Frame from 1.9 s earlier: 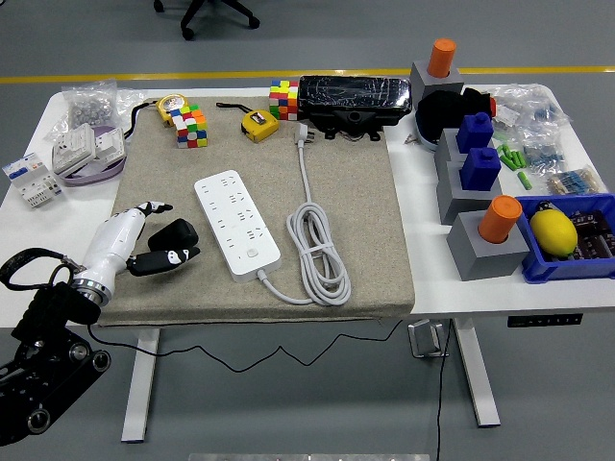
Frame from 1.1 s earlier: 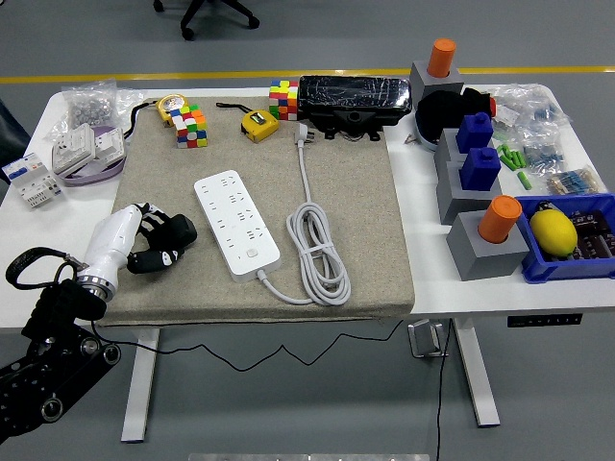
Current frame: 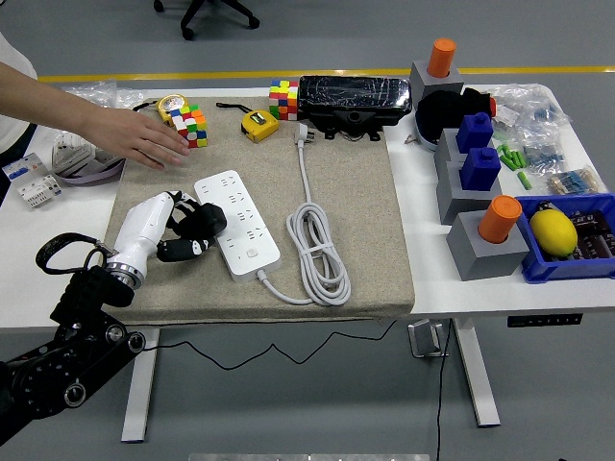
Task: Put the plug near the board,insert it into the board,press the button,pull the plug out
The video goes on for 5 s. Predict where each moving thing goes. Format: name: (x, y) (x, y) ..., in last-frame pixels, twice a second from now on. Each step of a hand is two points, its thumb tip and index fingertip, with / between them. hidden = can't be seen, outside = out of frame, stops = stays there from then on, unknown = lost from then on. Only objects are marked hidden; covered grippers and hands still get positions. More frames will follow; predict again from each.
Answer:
left robot hand: (212, 241)/(199, 207) (210, 240)/(196, 206) (220, 235)/(197, 197) (225, 226)/(196, 180) (229, 254)/(200, 204) (235, 257)/(210, 210) (246, 250)/(227, 209) (257, 242)/(237, 205) (278, 243)/(261, 200) (282, 271)/(264, 223) (273, 293)/(254, 246)
human hand: (144, 159)/(162, 168) (179, 188)/(196, 197) (179, 186)/(206, 195) (179, 184)/(212, 194) (177, 186)/(213, 194) (176, 185)/(213, 194) stops

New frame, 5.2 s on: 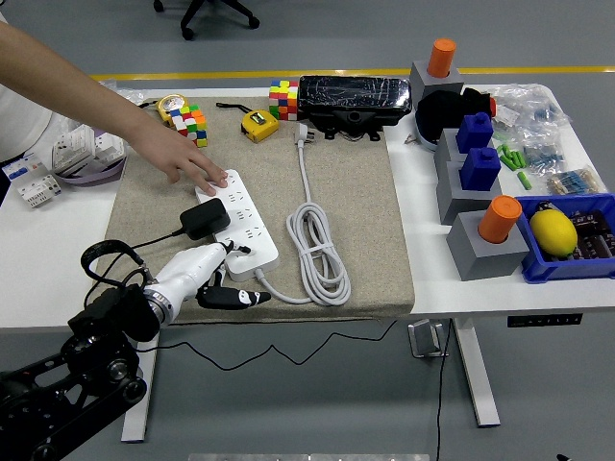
black power adapter plug: (205, 219) (205, 219) (205, 219) (205, 219) (205, 219) (205, 219) (205, 219) (205, 219) (206, 219) (204, 209) (185, 216)
left robot hand: (270, 296)/(250, 251) (271, 297)/(251, 251) (275, 249)/(255, 210) (277, 264)/(256, 225) (272, 287)/(253, 245) (272, 281)/(255, 237) (260, 243)/(239, 198) (233, 216)/(210, 177) (224, 229)/(206, 198) (219, 223)/(200, 192) (200, 230)/(182, 200)
human hand: (173, 181)/(213, 194) (173, 181)/(213, 194) (173, 181)/(213, 193) (172, 181)/(213, 194) (172, 181)/(213, 194) (172, 180)/(213, 194) (172, 180)/(213, 194) (173, 181)/(213, 194) (173, 181)/(213, 194) (175, 179)/(210, 189) (134, 148)/(163, 157)

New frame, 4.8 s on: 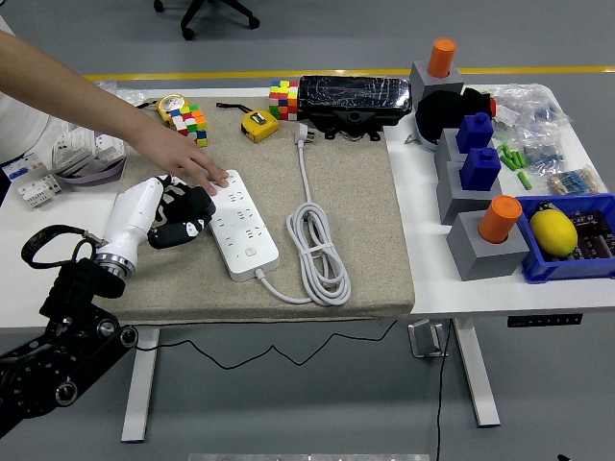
black power adapter plug: (190, 206) (177, 231) (173, 243) stops
left robot hand: (204, 223)/(186, 191) (195, 241)/(176, 214) (194, 252)/(177, 221) (201, 221)/(164, 171) (192, 187)/(154, 146) (193, 173)/(157, 131) (197, 181)/(161, 140) (200, 183)/(166, 144) (204, 186)/(173, 148) (208, 189)/(178, 151) (210, 191)/(180, 153)
human hand: (178, 180)/(214, 194) (69, 100)/(86, 102) (80, 29)/(91, 37) outside outside outside outside outside outside outside outside
right robot hand: (540, 459)/(559, 456) (540, 459)/(558, 453) (540, 459)/(559, 455) (542, 459)/(561, 454) (546, 459)/(565, 448) (550, 459)/(570, 434) (552, 459)/(571, 437) stops

